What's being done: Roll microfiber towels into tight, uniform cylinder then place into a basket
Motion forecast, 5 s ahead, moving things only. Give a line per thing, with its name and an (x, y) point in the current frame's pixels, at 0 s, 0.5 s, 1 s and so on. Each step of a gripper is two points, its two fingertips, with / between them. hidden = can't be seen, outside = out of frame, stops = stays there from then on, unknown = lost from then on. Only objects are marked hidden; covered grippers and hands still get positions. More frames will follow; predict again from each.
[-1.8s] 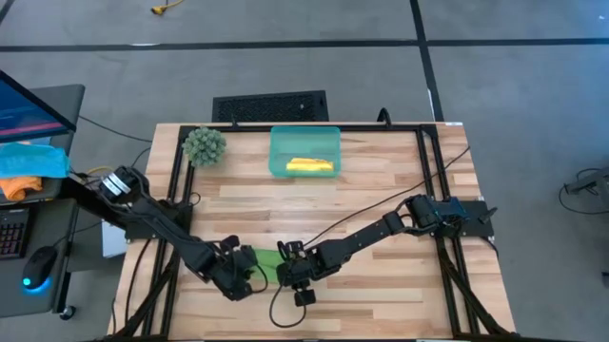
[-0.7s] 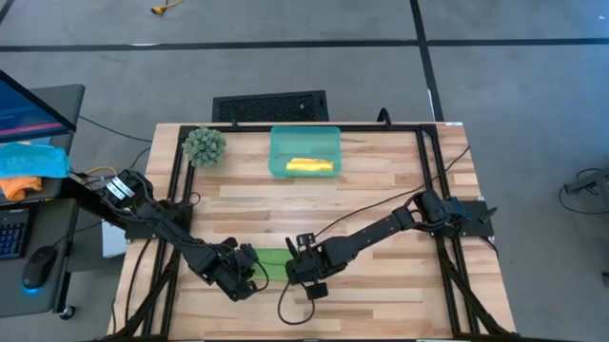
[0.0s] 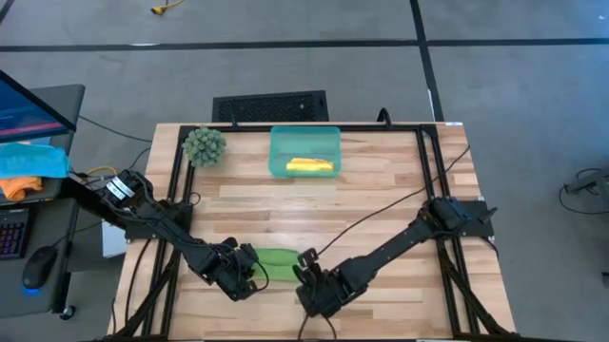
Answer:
robot's left gripper: (248, 267)/(250, 271) (248, 267)/(250, 271) (248, 267)/(250, 271) (248, 267)/(250, 271) (251, 269)/(253, 273) (249, 268)/(250, 272) (245, 281)/(246, 286) (243, 278)/(244, 289) (243, 264)/(245, 277) (242, 262)/(245, 270) (237, 280)/(238, 282)
robot's right gripper: (305, 283)/(302, 276) (299, 289)/(290, 277) (296, 288)/(288, 277) (295, 284)/(288, 271) (295, 276)/(290, 264) (295, 271)/(294, 268) (295, 271)/(294, 268) (294, 272)/(293, 269) (294, 272)/(293, 269) (294, 275)/(293, 272) (293, 285)/(292, 282)

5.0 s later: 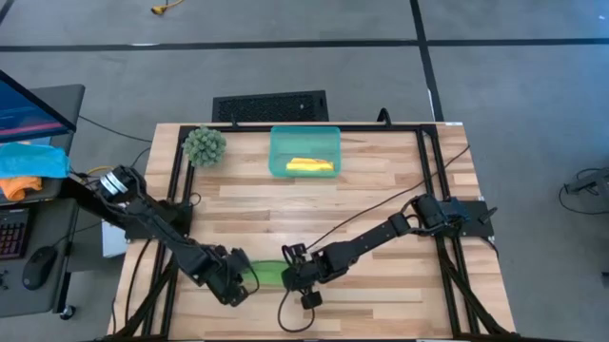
green microfiber towel: (266, 272) (264, 274) (262, 276) (261, 276) (257, 276) (250, 277) (254, 275) (262, 270) (269, 265) stops
robot's left gripper: (237, 280)/(238, 282) (230, 282)/(231, 283) (227, 277)/(228, 278) (229, 280)/(230, 281) (222, 281)/(223, 282) (219, 279)/(221, 280) (227, 279)/(228, 280) (246, 276)/(247, 277) stops
robot's right gripper: (293, 285)/(292, 282) (289, 294)/(289, 291) (288, 289)/(288, 287) (286, 288)/(286, 283) (296, 287)/(295, 275) (277, 290)/(274, 277) (277, 291)/(275, 278) (281, 291)/(279, 280) (288, 282)/(286, 273) (288, 265)/(288, 258) (289, 264)/(290, 257)

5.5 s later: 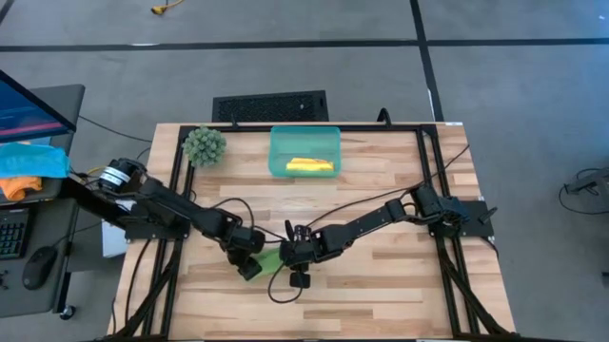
robot's left gripper: (248, 271)/(252, 277) (251, 257)/(254, 264) (259, 275)/(261, 284) (251, 261)/(255, 269) stops
robot's right gripper: (290, 264)/(290, 257) (290, 264)/(291, 257) (290, 264)/(291, 257) (290, 266)/(291, 259) (290, 267)/(291, 260) (300, 267)/(300, 260) (318, 257)/(317, 249) (328, 259)/(328, 251) (304, 253)/(306, 244) (291, 254)/(295, 241) (289, 263)/(292, 251)

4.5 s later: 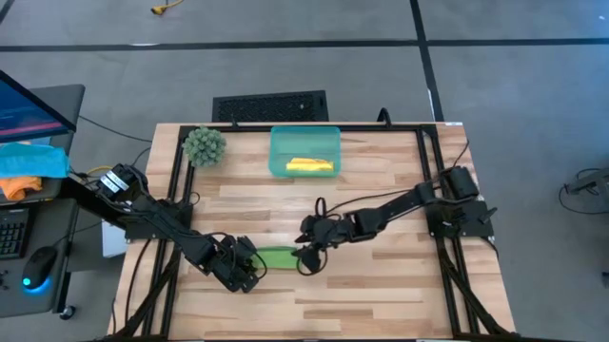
green microfiber towel: (272, 257) (272, 258) (271, 257) (271, 257) (271, 257) (270, 256) (270, 258) (270, 258) (270, 257) (271, 253) (274, 244)
robot's left gripper: (251, 263)/(255, 270) (251, 263)/(255, 270) (251, 262)/(255, 270) (242, 243)/(245, 252) (237, 239)/(243, 249) (231, 241)/(237, 253) (248, 244)/(253, 256) (245, 245)/(252, 256) (245, 249)/(251, 258) (252, 252)/(253, 253) (259, 244)/(259, 245)
robot's right gripper: (291, 254)/(295, 241) (289, 263)/(292, 251) (291, 261)/(293, 255) (292, 258)/(293, 256) (293, 258)/(293, 257) (293, 258)/(293, 257) (293, 258)/(293, 257) (293, 259)/(294, 257) (293, 259)/(293, 257) (291, 256)/(291, 255) (295, 244)/(295, 242)

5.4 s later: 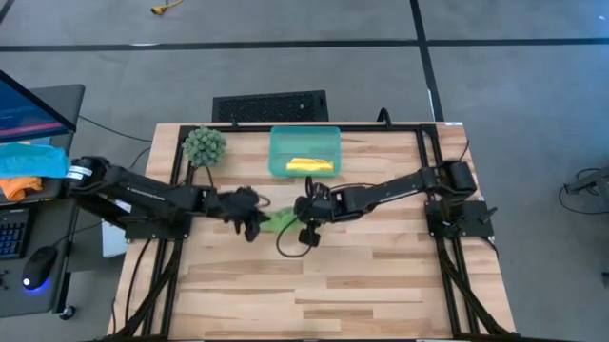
green microfiber towel: (281, 219) (292, 188) (303, 156) (307, 143) (308, 147) stops
robot's left gripper: (270, 218)/(270, 219) (276, 172)/(276, 172) (290, 141)/(290, 141) (291, 136)/(292, 136) (291, 140)/(292, 141) (290, 140)/(294, 146) (283, 133)/(287, 139) (269, 149)/(273, 156) (248, 185)/(249, 193) (234, 195)/(233, 202) (232, 198)/(232, 199)
robot's right gripper: (299, 217)/(299, 216) (312, 180)/(312, 179) (325, 145)/(326, 144) (327, 142)/(327, 141) (328, 144)/(329, 142) (326, 147)/(330, 139) (325, 143)/(330, 133) (348, 162)/(353, 152) (362, 193)/(364, 182) (384, 193)/(385, 181) (391, 197)/(391, 186)

